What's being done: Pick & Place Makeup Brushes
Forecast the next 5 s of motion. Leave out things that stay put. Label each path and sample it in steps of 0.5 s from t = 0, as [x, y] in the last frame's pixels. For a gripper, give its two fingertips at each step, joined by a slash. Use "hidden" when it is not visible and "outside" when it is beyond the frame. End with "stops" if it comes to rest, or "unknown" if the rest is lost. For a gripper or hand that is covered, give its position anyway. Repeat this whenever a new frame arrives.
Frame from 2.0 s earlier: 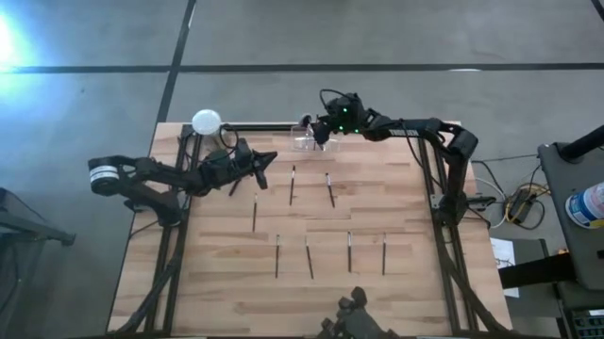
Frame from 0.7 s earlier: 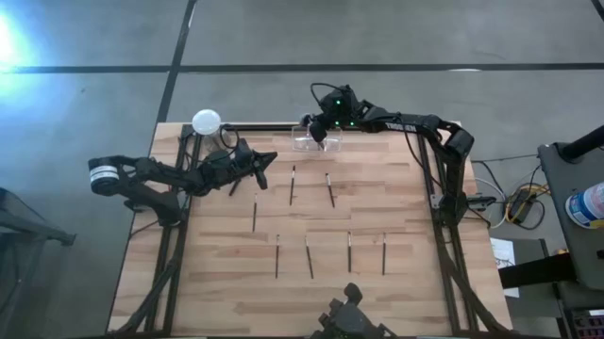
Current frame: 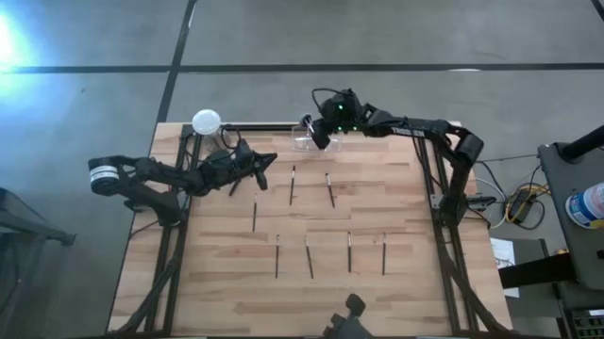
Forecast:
robot's right gripper: [314, 125]/[314, 124] [342, 153]/[342, 152] [377, 204]/[377, 204] [384, 236]/[389, 235] [384, 239]/[389, 238] [386, 236]/[388, 236] [377, 230]/[379, 229] [379, 224]/[381, 223] [374, 225]/[379, 222] [376, 228]/[379, 226] [375, 227]/[375, 227]

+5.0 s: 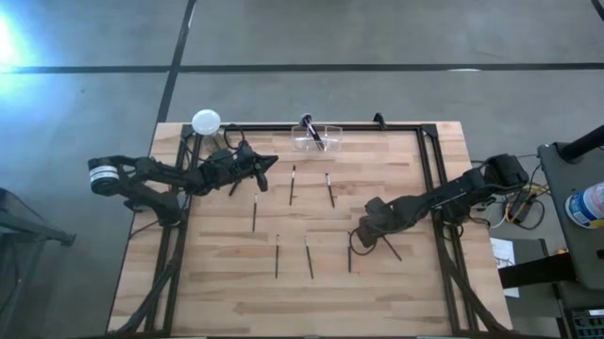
thin black makeup brush: [389, 244] [365, 217] [338, 177] [339, 121] [331, 126] [332, 131] stops
robot's right gripper: [375, 227]/[375, 227] [361, 206]/[361, 206] [330, 161]/[330, 161] [338, 106]/[338, 106] [328, 112]/[328, 112] [328, 119]/[328, 119] [328, 122]/[330, 120] [333, 130]/[334, 129] [336, 153]/[336, 153] [336, 146]/[336, 146] [337, 143]/[337, 143]

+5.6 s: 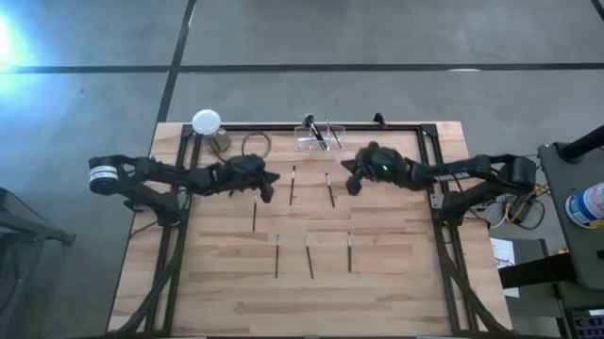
thin black makeup brush: [255, 212] [255, 212] [255, 212] [255, 212] [258, 209] [276, 195] [303, 188] [317, 187] [319, 185] [320, 181] [324, 156]
robot's left gripper: [280, 176]/[280, 176] [253, 194]/[257, 196] [253, 190]/[257, 191] [254, 192]/[259, 193] [259, 195]/[259, 195] [273, 174]/[273, 174] [302, 170]/[302, 170] [320, 170]/[320, 170] [320, 169]/[320, 169] [319, 168]/[319, 168] [296, 170]/[297, 172]
robot's right gripper: [341, 163]/[341, 163] [354, 176]/[354, 176] [355, 177]/[355, 177] [355, 177]/[355, 176] [355, 177]/[355, 176] [355, 176]/[355, 175] [350, 180]/[350, 179] [329, 183]/[332, 177] [313, 183]/[315, 177] [314, 177]/[315, 177] [324, 153]/[324, 153]

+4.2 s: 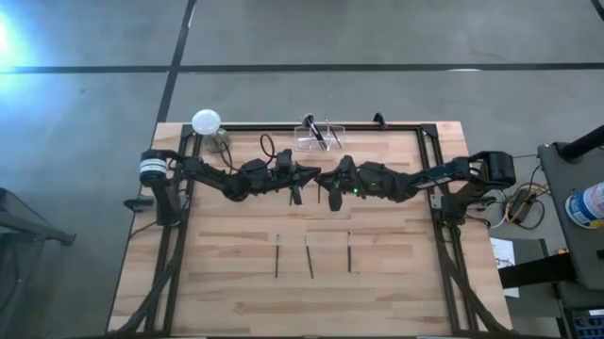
thin black makeup brush: [319, 184] [320, 180] [327, 139] [332, 120] [331, 128] [332, 131] stops
robot's left gripper: [320, 169]/[320, 169] [313, 165]/[313, 166] [288, 171]/[288, 171] [287, 171]/[287, 171] [287, 171]/[287, 171] [287, 171]/[287, 171] [290, 176]/[290, 176] [291, 204]/[291, 204] [275, 232]/[275, 232] [274, 235]/[281, 237] [276, 240]/[283, 242]
robot's right gripper: [314, 179]/[315, 176] [316, 174]/[316, 174] [327, 135]/[327, 135] [330, 112]/[331, 112] [328, 118]/[329, 117] [329, 121]/[331, 119] [338, 138]/[338, 138] [351, 167]/[351, 167] [355, 173]/[355, 173] stops

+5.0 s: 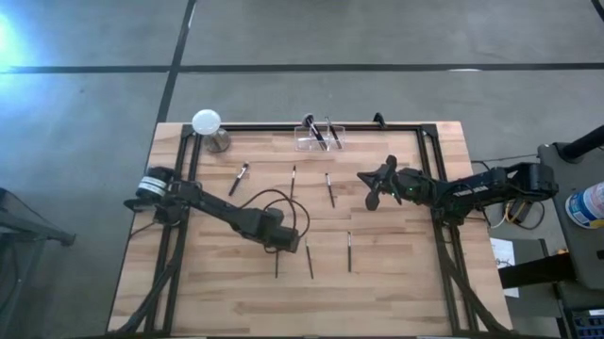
thin black makeup brush: [277, 256] [269, 252] [272, 246] [275, 243] [275, 243] [276, 243] [267, 229] [292, 204] [308, 189] [308, 188] [313, 184]
robot's left gripper: [276, 240]/[283, 242] [278, 241]/[279, 242] [280, 217]/[280, 217] [280, 221]/[282, 223] [282, 222]/[287, 225] [284, 222]/[288, 224] [283, 213]/[283, 213] [299, 192]/[299, 192] [310, 181]/[310, 181] [312, 180]/[312, 180] [309, 175]/[309, 176]
robot's right gripper: [357, 175]/[357, 175] [357, 174]/[357, 174] [357, 174]/[357, 174] [356, 174]/[357, 174] [357, 174]/[357, 174] [357, 174]/[357, 174] [357, 174]/[357, 174] [349, 184]/[349, 184] [330, 186]/[330, 181] [306, 191]/[306, 180] [307, 183]/[307, 182]

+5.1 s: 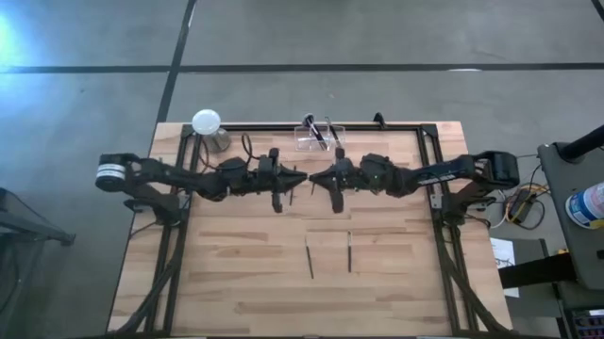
thin black makeup brush: [314, 183] [328, 126] [329, 123] [330, 130] stops
robot's left gripper: [306, 174]/[306, 175] [288, 178]/[288, 180] [285, 180]/[286, 182] [286, 181]/[286, 183] [286, 182]/[286, 184] [282, 177]/[282, 177] stops
robot's right gripper: [309, 177]/[309, 177] [327, 124]/[328, 123] [326, 117]/[326, 117] [326, 125]/[328, 123] [331, 125]/[333, 122] [335, 162]/[335, 162] [346, 208]/[346, 208] [348, 244]/[352, 243] [348, 244]/[356, 242] stops

